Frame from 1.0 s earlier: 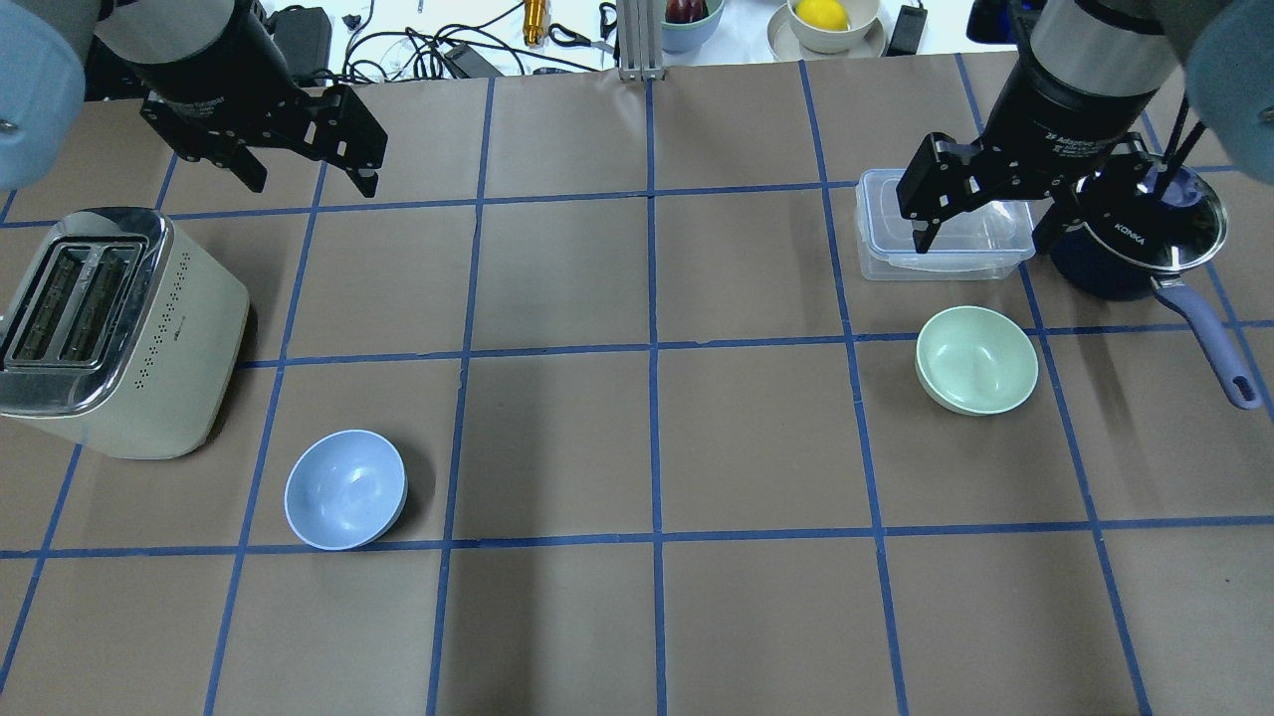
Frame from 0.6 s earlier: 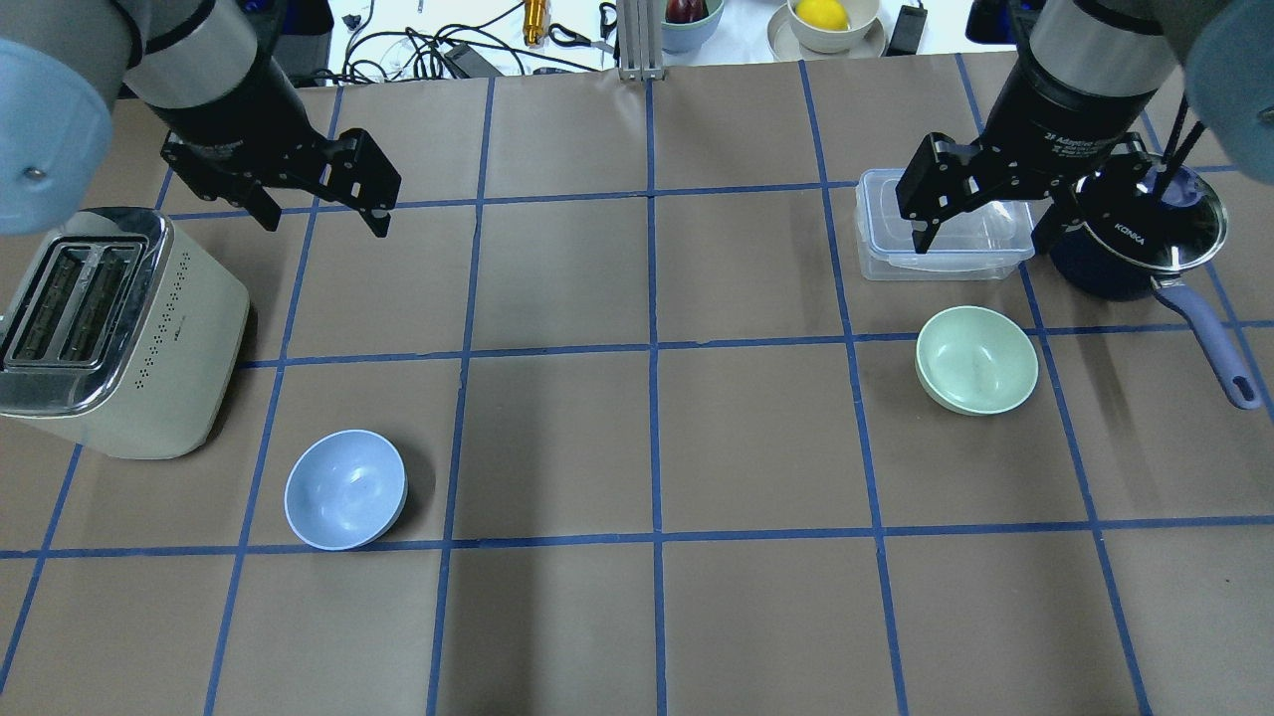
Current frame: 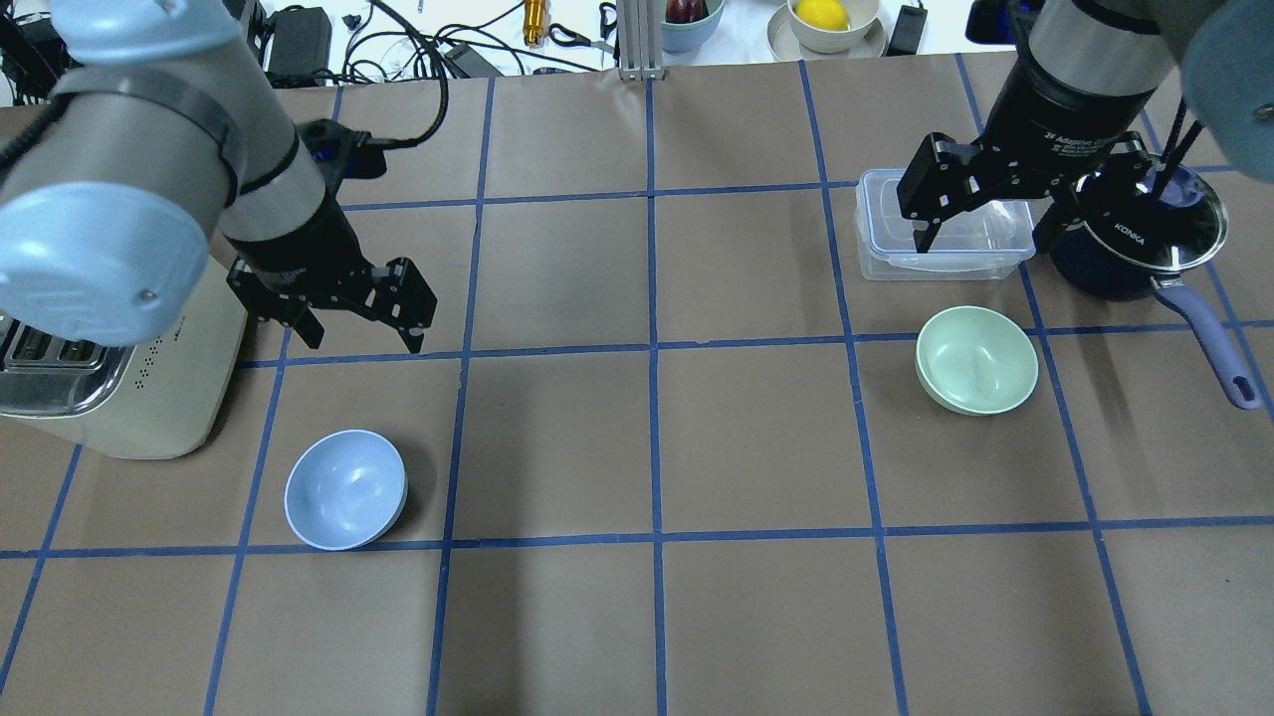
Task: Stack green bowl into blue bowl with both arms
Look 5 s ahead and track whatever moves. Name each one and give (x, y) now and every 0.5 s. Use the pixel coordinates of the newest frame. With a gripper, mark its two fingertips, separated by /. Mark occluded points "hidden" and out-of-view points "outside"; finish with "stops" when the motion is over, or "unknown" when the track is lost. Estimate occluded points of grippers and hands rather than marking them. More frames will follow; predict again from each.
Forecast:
blue bowl: (344, 489) (346, 488) (354, 475) (363, 462) (396, 435) (510, 362) (595, 324) (647, 324) stops
green bowl: (975, 360) (975, 360) (975, 360) (975, 360) (975, 360) (971, 359) (973, 337) (978, 293) (933, 266) (827, 241) (694, 249)
robot's left gripper: (324, 340)/(415, 344) (369, 445)/(450, 443) (365, 504)/(438, 505) (390, 502)/(406, 503) (460, 429)/(464, 430) (608, 325)/(612, 324) (674, 311)/(678, 310) (661, 304)/(698, 297) (542, 230)/(620, 225) (343, 206)/(431, 210) (271, 224)/(369, 232)
robot's right gripper: (923, 245)/(1032, 247) (997, 234)/(1099, 239) (1028, 271)/(1116, 276) (1002, 309)/(1079, 311) (984, 345)/(1053, 347) (1001, 365)/(1019, 366) (1010, 349)/(1015, 349) (1025, 306)/(1029, 307) (988, 280)/(993, 280) (833, 254)/(837, 255) (714, 280)/(718, 281)

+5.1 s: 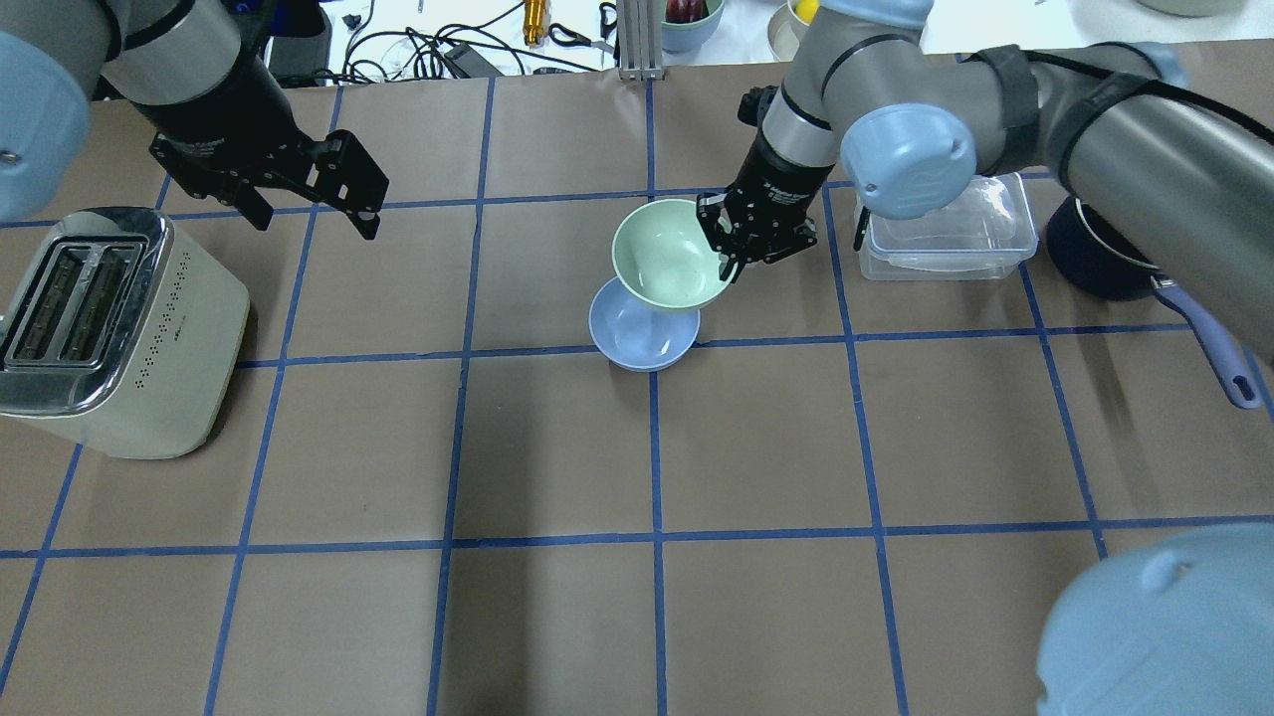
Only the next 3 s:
green bowl: (673, 253) (651, 283) (645, 309) stops
robot's left gripper: (270, 224)/(368, 232) (263, 202)/(362, 209) (260, 203)/(360, 209) (263, 208)/(363, 215) (264, 208)/(364, 216) (252, 203)/(354, 207) (244, 205)/(348, 204)
robot's right gripper: (707, 285)/(711, 286) (698, 303)/(702, 304) (690, 308)/(707, 311) (696, 253)/(755, 268) (850, 203)/(936, 220) (923, 200)/(1029, 214) (893, 216)/(1003, 226)

